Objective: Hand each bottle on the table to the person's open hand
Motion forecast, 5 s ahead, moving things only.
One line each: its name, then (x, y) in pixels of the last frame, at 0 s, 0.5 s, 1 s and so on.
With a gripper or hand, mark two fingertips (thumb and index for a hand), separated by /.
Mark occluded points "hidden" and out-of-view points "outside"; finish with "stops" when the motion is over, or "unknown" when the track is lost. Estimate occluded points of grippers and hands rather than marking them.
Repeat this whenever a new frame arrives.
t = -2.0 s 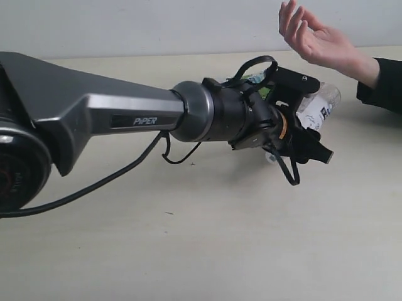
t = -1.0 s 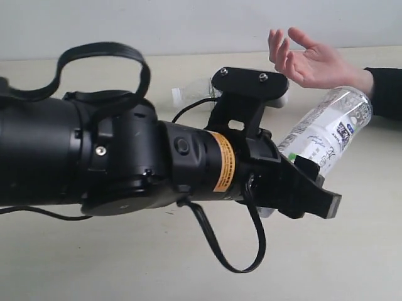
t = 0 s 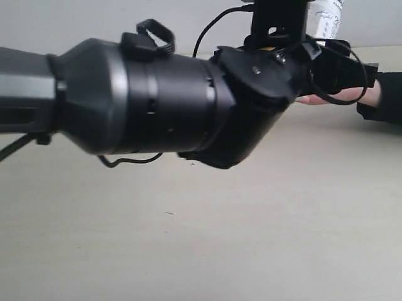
clear bottle with white label: (322, 36) (323, 50) (324, 65) (324, 70) (321, 70) (310, 70) hidden hidden hidden hidden hidden
person's hand: (301, 60)/(276, 69) (301, 62)/(274, 70) (301, 65)/(272, 71) (302, 66)/(272, 72) (304, 63)/(272, 71) (309, 58)/(268, 66) outside outside outside outside outside
robot's left gripper: (306, 57)/(364, 61) (317, 51)/(372, 47) (332, 102)/(381, 96) (325, 107)/(373, 102) (321, 108)/(378, 102) (318, 107)/(384, 103) (338, 56)/outside outside (278, 15)/(279, 15) (113, 144)/(113, 144) outside

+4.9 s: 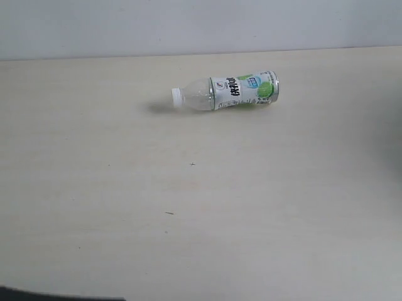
person's hand: outside outside outside (367, 0)/(336, 0) (339, 27)/(305, 33) (292, 71)/(253, 87) (291, 73)/(253, 88) (290, 74)/(253, 89) stops
robot's left gripper: outside outside (99, 230)/(99, 231) (66, 158)/(66, 158) outside outside outside outside outside outside outside

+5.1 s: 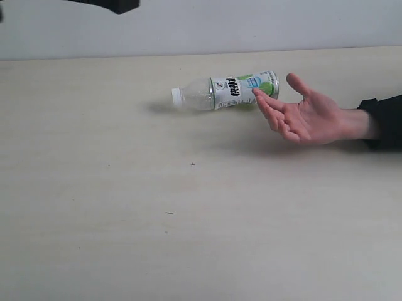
clear bottle with lime label: (228, 92) (228, 92) (228, 92) (228, 92) (228, 92) (228, 92) (228, 92) (228, 92) (228, 93) (237, 75) (246, 56)
person's hand: (290, 76)/(253, 90) (290, 77)/(253, 90) (290, 78)/(254, 90) (288, 79)/(253, 91) (286, 82)/(252, 94) stops
robot's left gripper: outside outside (238, 28)/(238, 28) (218, 79)/(217, 86) (225, 64)/(228, 99) (228, 67)/(229, 106) (230, 74)/(231, 112) (231, 82)/(231, 119) (232, 86)/(232, 117) (232, 70)/(237, 100) (238, 29)/(239, 66)

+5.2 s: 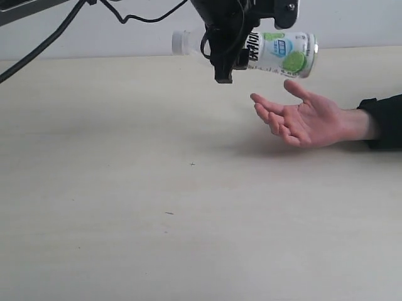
clear bottle with lime label: (249, 50) (280, 84) (307, 114) (308, 117) (308, 120) (306, 123) (305, 122) (303, 118) hidden hidden hidden
person's hand: (286, 83)/(251, 95) (286, 84)/(252, 96) (287, 85)/(252, 96) (288, 86)/(253, 100) (291, 88)/(253, 105) (296, 91)/(253, 108) (300, 92)/(255, 108) (305, 93)/(263, 113) outside outside outside
robot's left gripper: (250, 35)/(245, 73) (292, 63)/(268, 100) (326, 95)/(289, 122) (336, 101)/(298, 124) (327, 98)/(296, 126) (322, 108)/(293, 138) (330, 96)/(295, 135) (318, 72)/(293, 121) (305, 60)/(307, 87) (285, 100)/(286, 101) (279, 38)/(280, 38)

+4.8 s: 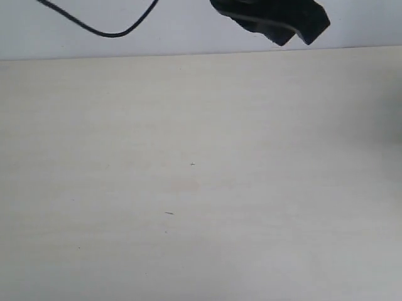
robot's left gripper: (289, 50)/(289, 50) (189, 88)/(189, 88) (110, 86)/(111, 86) (58, 104)/(59, 104) outside outside outside outside stops

